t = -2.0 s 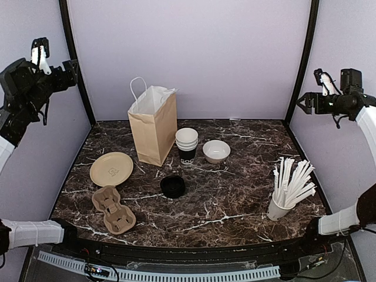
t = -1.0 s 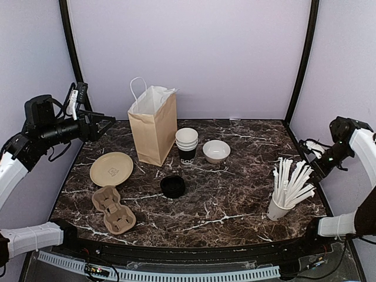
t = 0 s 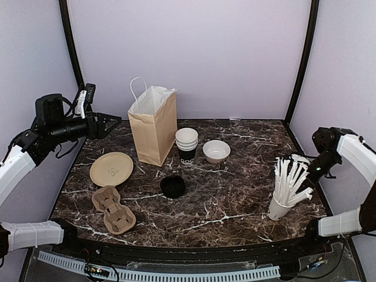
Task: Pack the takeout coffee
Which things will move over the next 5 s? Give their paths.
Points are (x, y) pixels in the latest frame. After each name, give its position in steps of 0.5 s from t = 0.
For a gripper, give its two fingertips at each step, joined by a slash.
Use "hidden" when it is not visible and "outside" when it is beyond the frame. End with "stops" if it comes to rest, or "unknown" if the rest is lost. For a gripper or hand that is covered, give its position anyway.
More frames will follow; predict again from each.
white cup of wrapped straws: (287, 189) (288, 190) (283, 165) (279, 140) (271, 139) stops
robot's left gripper: (110, 118)/(121, 120) (112, 119)/(123, 121) (112, 119)/(123, 121) (112, 119)/(123, 121) (113, 120)/(123, 121) (127, 115)/(138, 121) (179, 122)/(189, 130) (198, 128)/(206, 134) (190, 135)/(198, 139) (193, 142)/(197, 144) (194, 140)/(195, 140)
robot's right gripper: (293, 191)/(295, 188) (290, 190)/(291, 189) (290, 172)/(290, 172) (285, 140)/(286, 140) (281, 141)/(286, 142) (297, 127)/(305, 128) (271, 131)/(275, 124) (253, 197)/(254, 190) (247, 193)/(248, 185) stops

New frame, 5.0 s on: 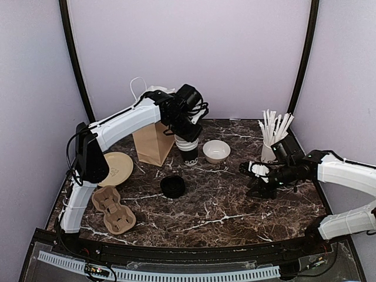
stack of black paper cups: (188, 149) (183, 147) (185, 147) (184, 143) (185, 138) (184, 146) (186, 149) (184, 148) (184, 145) (186, 144) (186, 142)
black paper coffee cup: (187, 142) (183, 142) (184, 142) (184, 137) (184, 132) (183, 141) (185, 141) (183, 140) (183, 138) (185, 137) (184, 135)
robot's left gripper: (194, 139)/(195, 139) (192, 140)/(193, 141) (194, 139)/(194, 139) (192, 135)/(193, 135) (194, 131)/(195, 132) (192, 138)/(193, 139) (190, 139)/(190, 140) (184, 133)/(185, 133) (192, 132)/(193, 132) (191, 138)/(191, 139) (192, 131)/(193, 131)
robot's right gripper: (247, 194)/(248, 187) (247, 194)/(249, 187) (247, 194)/(249, 187) (248, 194)/(249, 186) (248, 194)/(249, 186) (247, 194)/(249, 186) (246, 189)/(248, 180) (246, 188)/(248, 179) (246, 179)/(250, 169) (217, 131)/(224, 129) (198, 131)/(205, 133)

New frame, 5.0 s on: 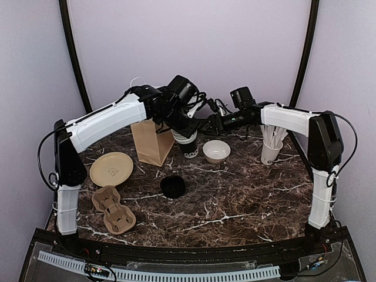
stack of black paper cups: (186, 142) (186, 143) (186, 154) stops
black paper coffee cup: (184, 135) (184, 136) (184, 136) (185, 130) hidden hidden hidden hidden (210, 197) stops
robot's left gripper: (192, 131)/(193, 131) (192, 132)/(192, 133) (192, 132)/(193, 132) (192, 118)/(193, 118) (212, 158)/(212, 159) (220, 191)/(221, 192) (220, 200)/(220, 201) (213, 197)/(217, 209) (175, 166)/(183, 174) (172, 188)/(177, 195) (172, 191)/(176, 196)
robot's right gripper: (198, 131)/(205, 133) (195, 131)/(201, 134) (195, 132)/(202, 136) (201, 124)/(208, 127) (262, 93)/(268, 88) (269, 125)/(271, 117) (267, 131)/(270, 123) (267, 131)/(269, 123) (266, 133)/(269, 125) stops

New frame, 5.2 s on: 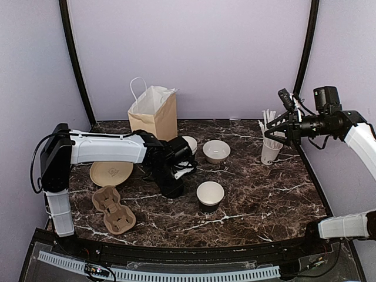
black plastic lid: (172, 185) (170, 184) (173, 163) (186, 126) (195, 119) (197, 118) (197, 118) (197, 119) (202, 139) (210, 167) (211, 180)
robot's left gripper: (171, 190)/(175, 195) (170, 189)/(173, 193) (175, 182)/(177, 184) (188, 127)/(190, 129) (197, 123)/(199, 125) (200, 124)/(201, 126) (200, 124)/(201, 126) (199, 122)/(203, 129) (160, 143)/(176, 157) (137, 135)/(157, 147) (138, 138)/(157, 150)
robot's right gripper: (266, 134)/(268, 126) (266, 134)/(268, 126) (266, 130)/(268, 122) (236, 121)/(233, 119) (208, 114)/(201, 120) (206, 111)/(197, 118) (205, 111)/(197, 118) (201, 116)/(194, 123) (204, 133)/(206, 123) (212, 175)/(210, 157) (214, 190)/(210, 172)

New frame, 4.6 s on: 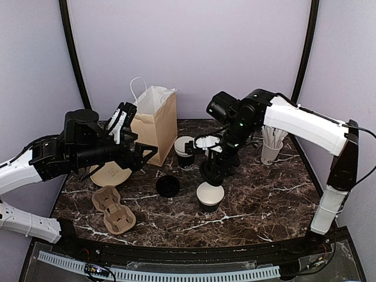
black plastic lid: (211, 174) (212, 183) (212, 191) stops
robot's left gripper: (137, 136)/(157, 149) (138, 138)/(157, 150) (138, 140)/(158, 153) (134, 143)/(156, 152) (165, 178)/(179, 178) (183, 190)/(191, 188) (191, 192)/(198, 190) (194, 192)/(198, 190) (194, 193)/(197, 193) (194, 193)/(197, 192) (186, 192)/(195, 192)
robot's right gripper: (213, 181)/(210, 163) (214, 191)/(211, 174) (214, 197)/(209, 180) (212, 198)/(207, 174) (225, 175)/(228, 163) (227, 188)/(231, 184) (224, 189)/(227, 186) (224, 191)/(227, 188) (224, 193)/(227, 191) (224, 190)/(227, 188) (222, 180)/(226, 177)

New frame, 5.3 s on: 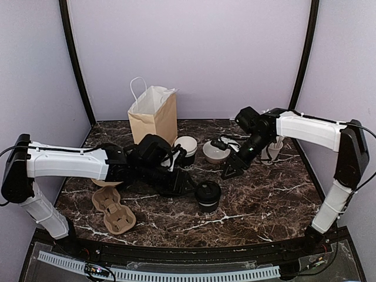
robot's left gripper: (184, 190)/(196, 190) (196, 206)/(208, 205) (198, 208)/(210, 207) (201, 205)/(213, 204) (199, 204)/(209, 203) (199, 208)/(207, 206) (200, 198)/(212, 199) (189, 180)/(201, 180) (191, 178)/(199, 176) (190, 189)/(198, 186) (194, 191)/(202, 187)
robot's right gripper: (223, 178)/(227, 173) (219, 180)/(224, 175) (217, 180)/(221, 175) (217, 182)/(220, 177) (217, 186)/(220, 182) (216, 187)/(218, 184) (215, 180)/(218, 175) (227, 188)/(231, 182) (230, 188)/(233, 185) stops

